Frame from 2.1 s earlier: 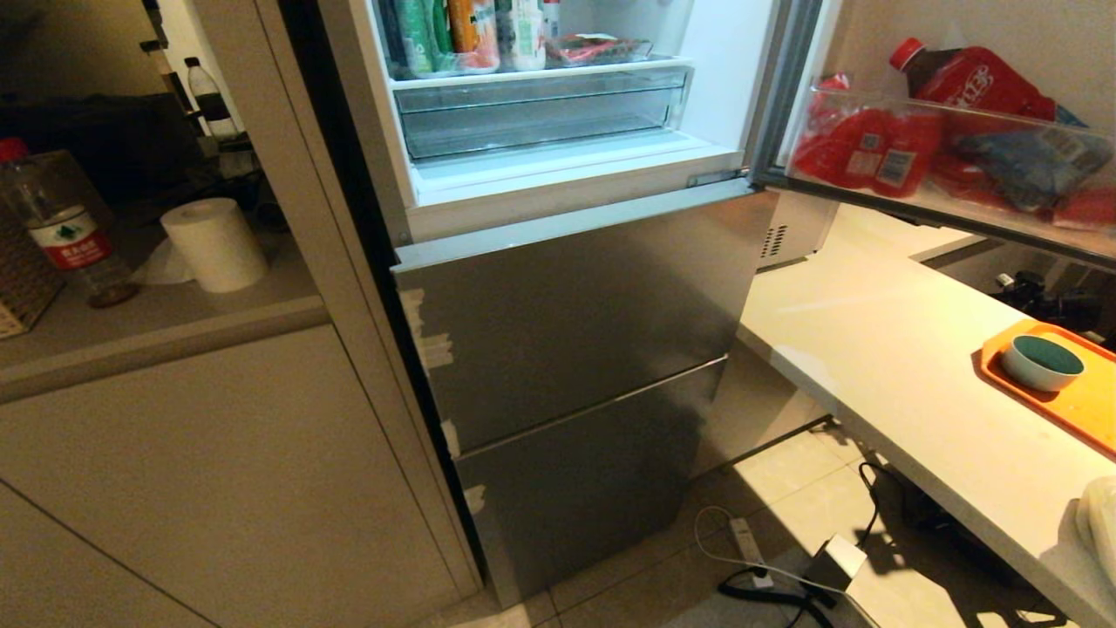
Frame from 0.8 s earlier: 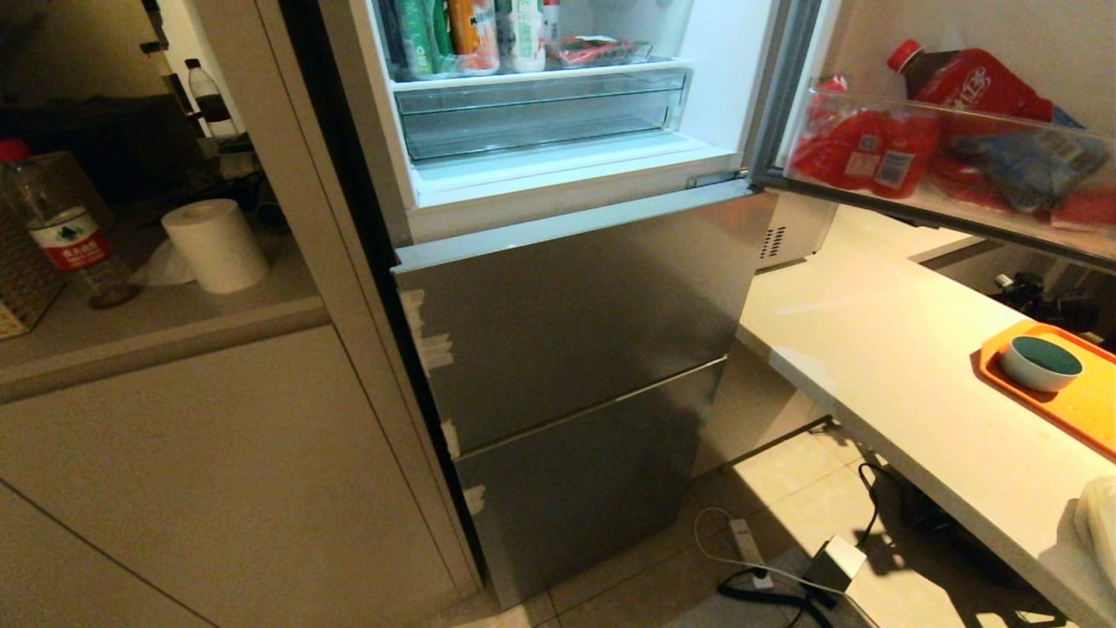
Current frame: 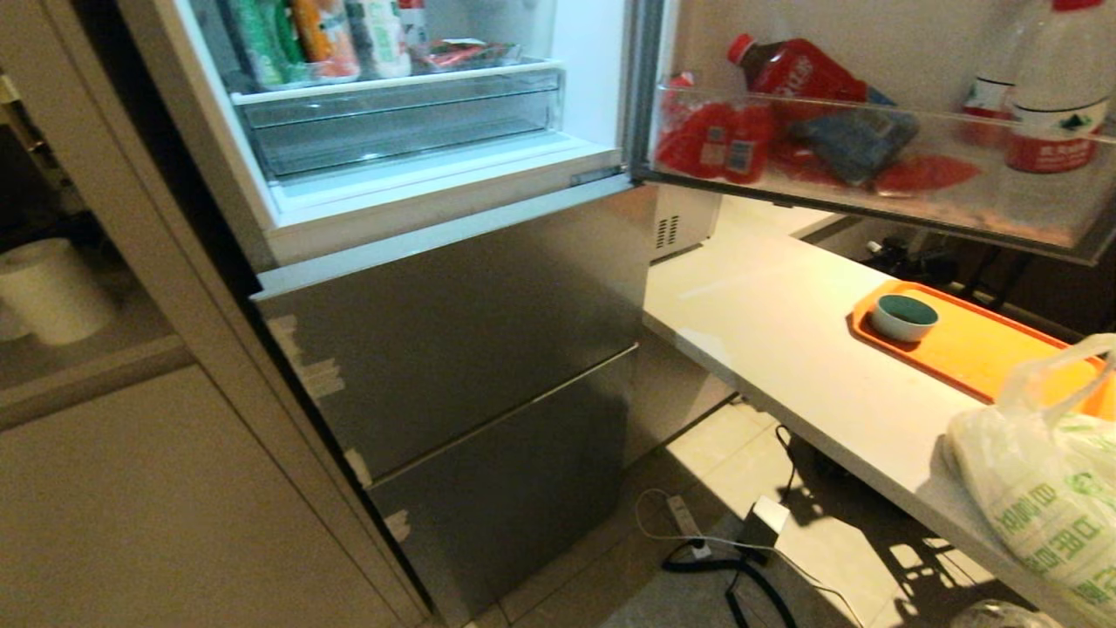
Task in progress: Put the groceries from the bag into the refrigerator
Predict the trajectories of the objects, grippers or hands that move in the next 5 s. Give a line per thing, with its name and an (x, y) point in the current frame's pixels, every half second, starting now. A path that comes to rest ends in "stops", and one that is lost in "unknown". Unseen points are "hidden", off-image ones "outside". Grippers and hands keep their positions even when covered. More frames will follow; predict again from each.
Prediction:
white plastic grocery bag with green print: (1051, 475) (928, 432) (813, 388) (819, 406) (839, 445) (860, 484) (867, 497) stops
robot's right gripper: outside outside outside outside outside outside outside outside outside outside (1004, 452)

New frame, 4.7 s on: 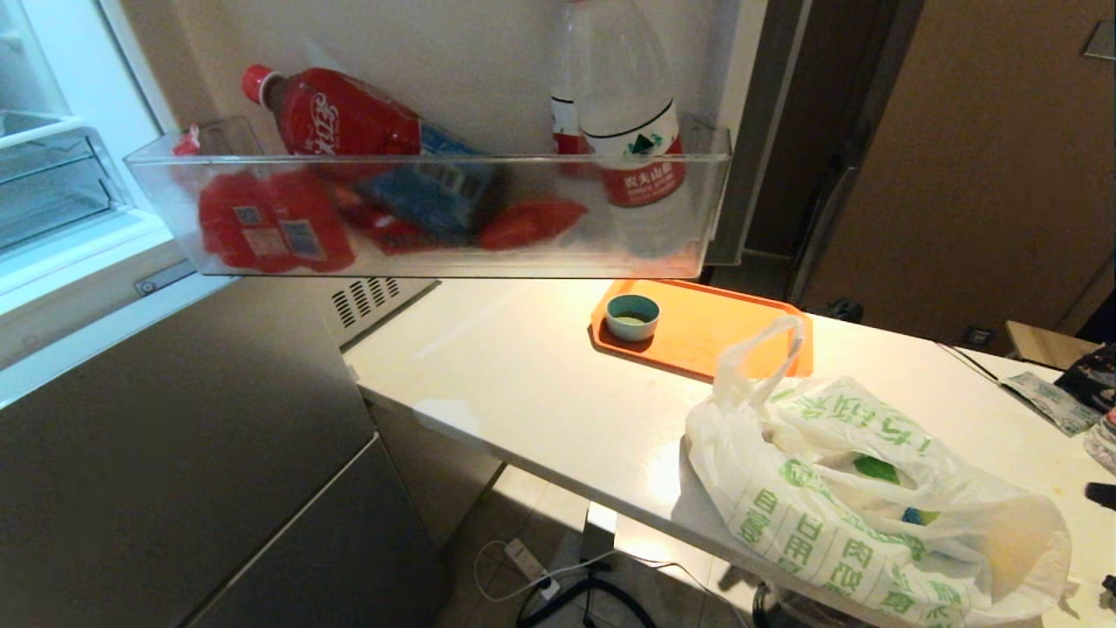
white plastic grocery bag with green print: (867, 497) (867, 497) (867, 497) (869, 497) (874, 494) (883, 492) stops
robot's right gripper: outside (923, 440) (855, 465) (893, 482) (954, 461) (1028, 429) (1040, 378) (950, 394) (936, 454) (941, 461) (926, 437)

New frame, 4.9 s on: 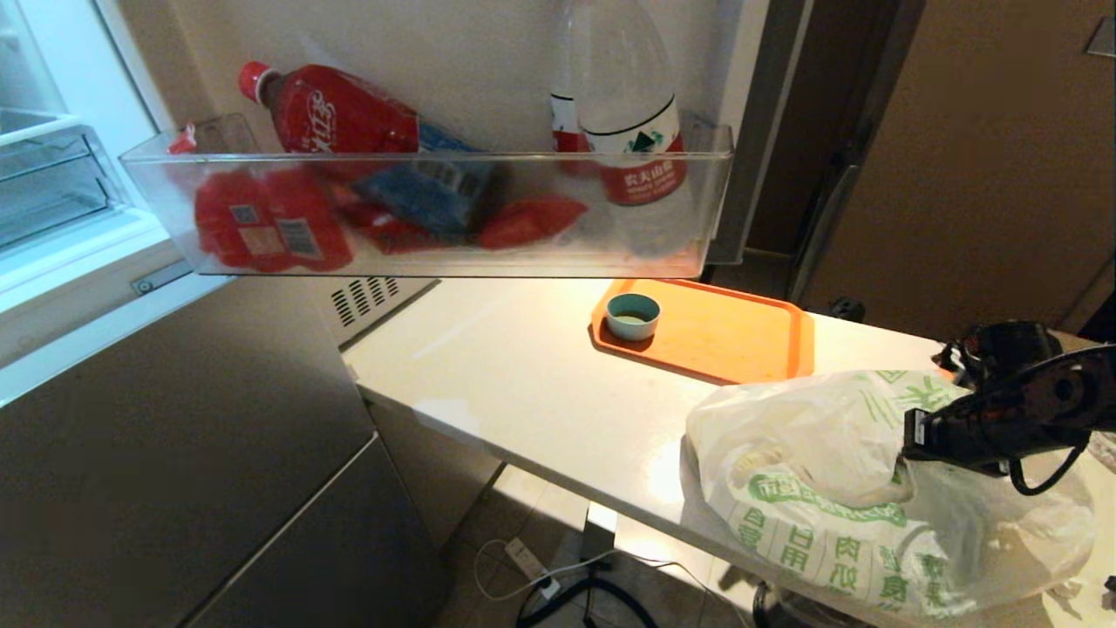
robot's right gripper: (930, 448) (912, 412) (945, 446) (993, 463) (1028, 445) (966, 412) (937, 415) (917, 426) (889, 406) (874, 395) (839, 378)

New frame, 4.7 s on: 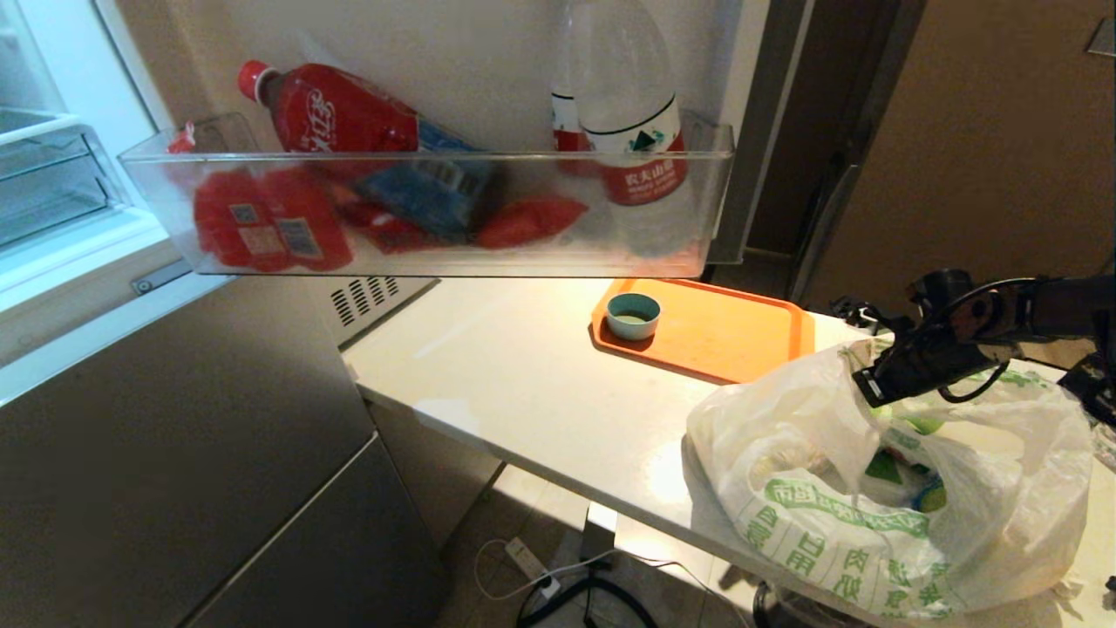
robot's right gripper: (867, 390) (829, 379) (815, 380) (815, 385) (813, 387) (811, 391) (805, 389) (799, 381) (792, 378) (788, 385) (786, 389)

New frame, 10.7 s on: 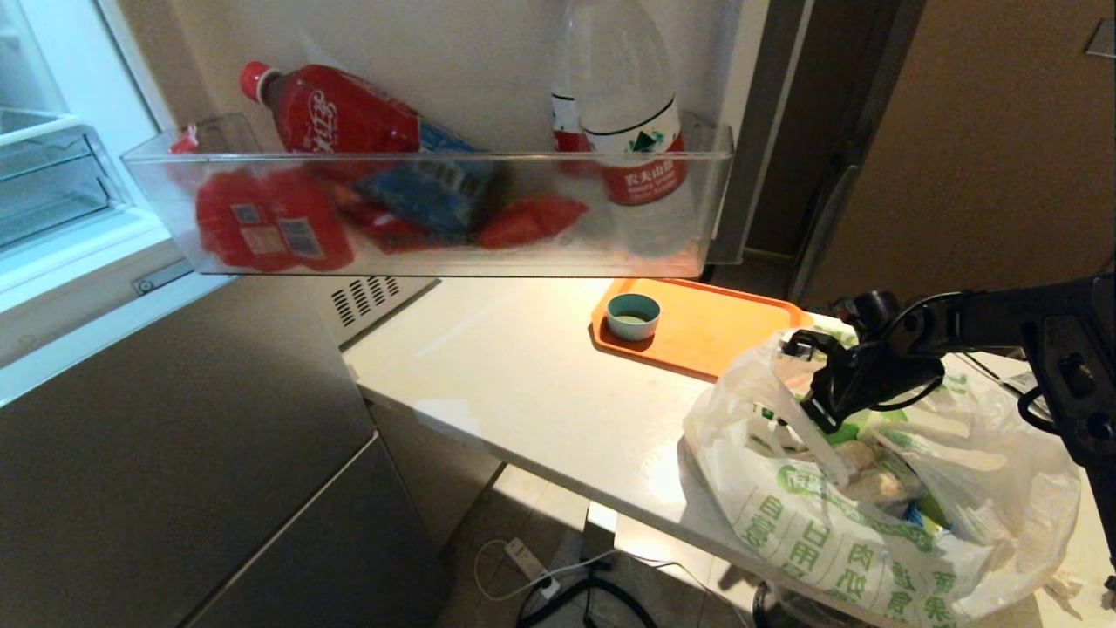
small white drink bottle: hidden hidden hidden hidden hidden (803, 440) (838, 452) (887, 456) (927, 460) (947, 469) (950, 468)
robot's right gripper: (798, 410) (790, 397) (782, 408) (780, 411) (783, 409) (810, 418) (855, 442) (910, 447) (957, 451) (981, 463) (981, 461)

